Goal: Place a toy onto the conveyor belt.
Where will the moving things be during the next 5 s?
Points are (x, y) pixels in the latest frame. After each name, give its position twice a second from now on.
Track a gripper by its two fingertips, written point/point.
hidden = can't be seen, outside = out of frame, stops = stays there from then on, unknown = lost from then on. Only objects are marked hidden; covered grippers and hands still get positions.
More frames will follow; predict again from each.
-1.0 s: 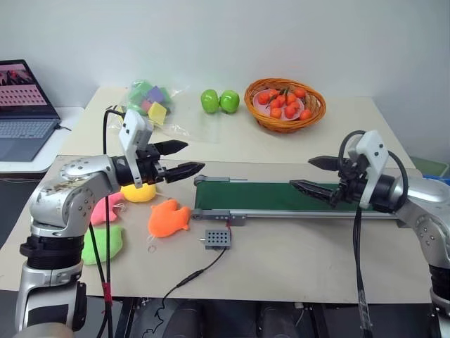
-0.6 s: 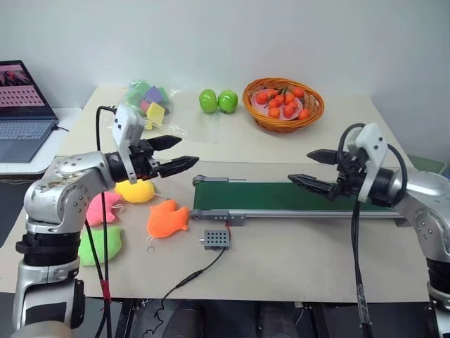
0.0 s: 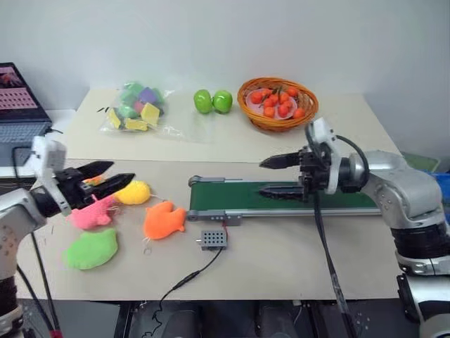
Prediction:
green plush toy: (91, 249) (91, 249) (89, 250) (87, 249) (89, 245) (90, 242) (127, 200) (173, 148) (201, 147) (209, 175) (220, 188)
left gripper: (115, 163)/(136, 175) (59, 214)/(79, 211) (45, 257)/(42, 272) (56, 258)/(56, 275) (66, 249)/(66, 264) (76, 240)/(76, 254) (119, 197)/(116, 208) (172, 144)/(167, 151) (201, 149)/(196, 151) (210, 178)/(204, 181) (204, 181)/(202, 191)
right gripper: (259, 165)/(257, 192) (235, 178)/(241, 207) (229, 175)/(236, 204) (237, 171)/(244, 199) (242, 167)/(249, 196) (247, 163)/(253, 192) (254, 166)/(258, 195) (262, 170)/(263, 199) (272, 172)/(269, 201) (280, 174)/(274, 202) (286, 175)/(278, 203)

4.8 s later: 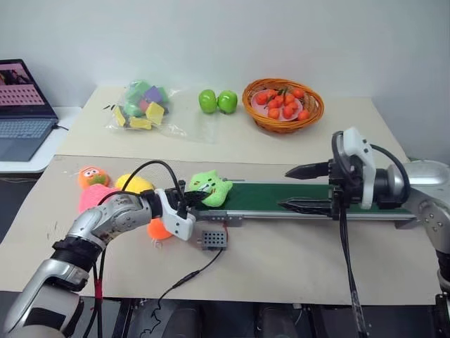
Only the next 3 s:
green plush toy: (210, 188) (235, 187) (269, 187) (308, 188) (350, 188) (391, 190) (413, 191)
left gripper: (211, 194)/(205, 195) (194, 162)/(198, 186) (184, 151)/(194, 181) (201, 145)/(211, 174) (217, 129)/(228, 156) (223, 116)/(236, 144) (226, 110)/(238, 139)
right gripper: (285, 175)/(277, 204) (288, 174)/(281, 202) (300, 167)/(292, 196) (318, 155)/(308, 185) (324, 143)/(311, 173) (322, 141)/(308, 170) (321, 142)/(308, 171)

